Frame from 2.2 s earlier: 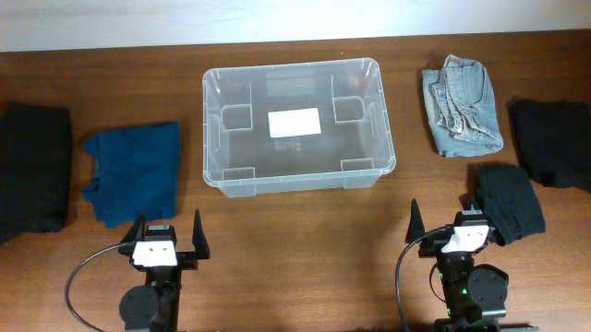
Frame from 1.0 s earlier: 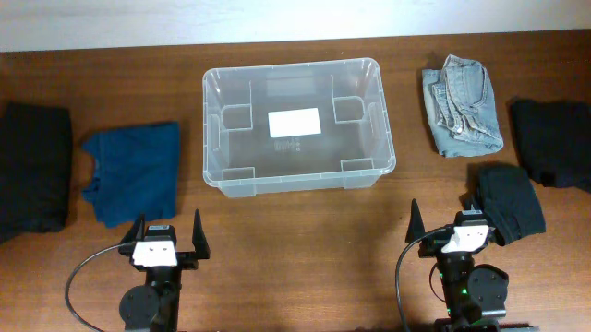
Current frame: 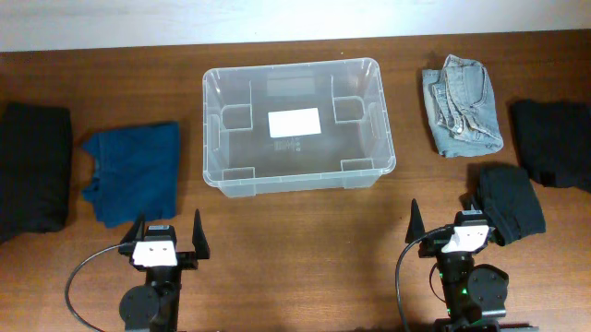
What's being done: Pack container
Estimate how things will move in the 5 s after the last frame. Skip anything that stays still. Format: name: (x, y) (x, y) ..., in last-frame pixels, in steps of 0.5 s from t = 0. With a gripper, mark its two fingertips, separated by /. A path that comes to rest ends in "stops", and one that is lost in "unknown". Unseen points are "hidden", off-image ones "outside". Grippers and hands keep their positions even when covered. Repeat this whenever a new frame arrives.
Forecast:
left gripper: (142, 213)/(198, 209) (142, 213)/(198, 209) (142, 213)/(198, 209) (142, 213)/(198, 209) (142, 213)/(198, 209) (142, 213)/(198, 209) (142, 213)/(198, 209) (142, 213)/(197, 209) (133, 211)/(193, 208) (99, 211)/(176, 210) (58, 222)/(159, 221)

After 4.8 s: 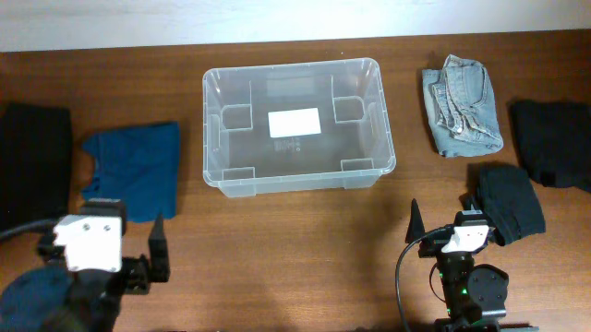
left gripper: (66, 216)/(160, 214) (86, 206)/(163, 209) (166, 159)/(174, 170) (159, 140)/(165, 148) (72, 109)/(85, 132) (54, 129)/(65, 145) (68, 139)/(77, 154) (83, 149)/(90, 163) (96, 158)/(101, 171) (99, 165)/(105, 176) (105, 168)/(112, 177)

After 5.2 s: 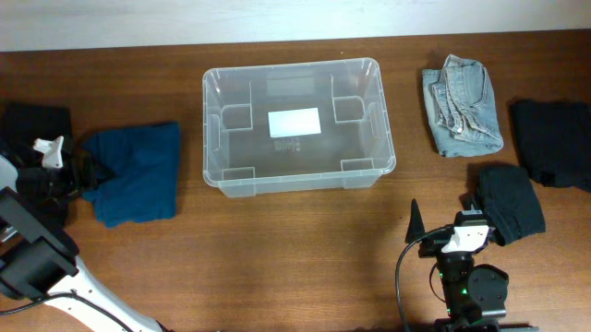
folded blue garment: (133, 172) (133, 172) (133, 172) (135, 172) (140, 171) (142, 170) (145, 168) (148, 165) (111, 146) (117, 96) (226, 74)
left gripper: (109, 169)/(115, 176) (110, 167)/(115, 174) (111, 165)/(115, 171) (113, 161)/(116, 167) (115, 166)/(118, 171) (119, 176)/(120, 180) (121, 176)/(122, 179) (122, 169)/(123, 172) (94, 135)/(95, 138) (99, 85)/(100, 90) (205, 61)/(207, 68)

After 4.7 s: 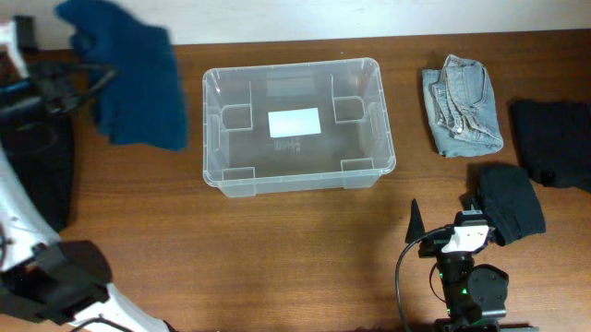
folded blue garment: (132, 78) (289, 71) (296, 63) (347, 77) (352, 94) (353, 106) (347, 111) (338, 115) (313, 125) stops
left gripper: (113, 67)/(115, 74) (266, 57)/(269, 64) (297, 34)/(299, 41) (347, 53)/(348, 61) (357, 71)/(357, 78) (364, 80)/(364, 88) (368, 77)/(368, 86) (356, 74)/(357, 90) (327, 66)/(326, 89) (312, 94)/(308, 113) (313, 107)/(309, 124)

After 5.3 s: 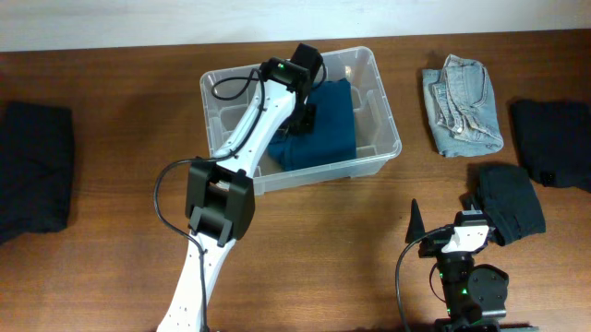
folded blue garment: (313, 125) (333, 128) (340, 128) (340, 128) (340, 128) (340, 128) (340, 128) (340, 128) (340, 128) (337, 134) (327, 143)
clear plastic bin: (300, 122) (309, 122) (315, 126) (316, 126) (316, 126) (316, 126) (316, 126) (316, 126) (316, 126) (313, 130) (301, 137)
left gripper: (314, 114)/(309, 131) (354, 129)/(346, 147) (355, 128)/(348, 147) (346, 103)/(340, 125) (284, 68)/(285, 91) (263, 76)/(266, 98) (242, 85)/(247, 106) (238, 86)/(241, 103) (235, 86)/(237, 100) (234, 86)/(236, 99) (225, 87)/(226, 99)

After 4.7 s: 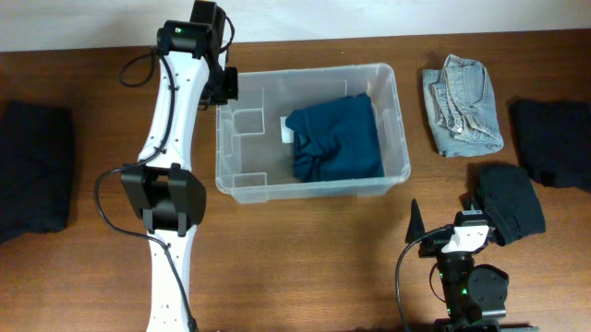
folded blue garment: (335, 138) (322, 147) stops
clear plastic bin: (311, 133) (294, 139) stops
left gripper: (234, 86)/(235, 99) (220, 88)/(220, 100) (218, 89)/(219, 101) (219, 86)/(220, 101) (226, 71)/(228, 91) (90, 48)/(103, 72) outside outside outside outside outside

